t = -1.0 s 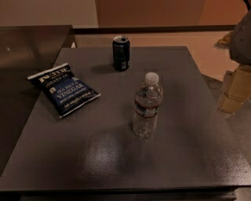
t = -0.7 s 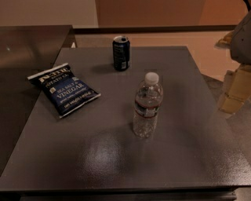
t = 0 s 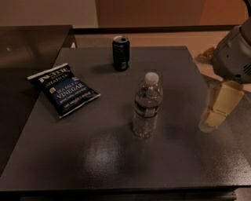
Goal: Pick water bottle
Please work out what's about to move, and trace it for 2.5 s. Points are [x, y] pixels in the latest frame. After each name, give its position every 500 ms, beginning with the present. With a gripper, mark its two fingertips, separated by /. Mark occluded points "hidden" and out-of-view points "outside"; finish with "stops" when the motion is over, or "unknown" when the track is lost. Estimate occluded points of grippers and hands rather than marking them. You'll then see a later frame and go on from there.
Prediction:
robot gripper: [205, 129]/[195, 60] [186, 135]/[176, 68] [167, 141]/[158, 75] [156, 129]/[153, 78] [145, 118]/[147, 81] [137, 110]/[144, 84]

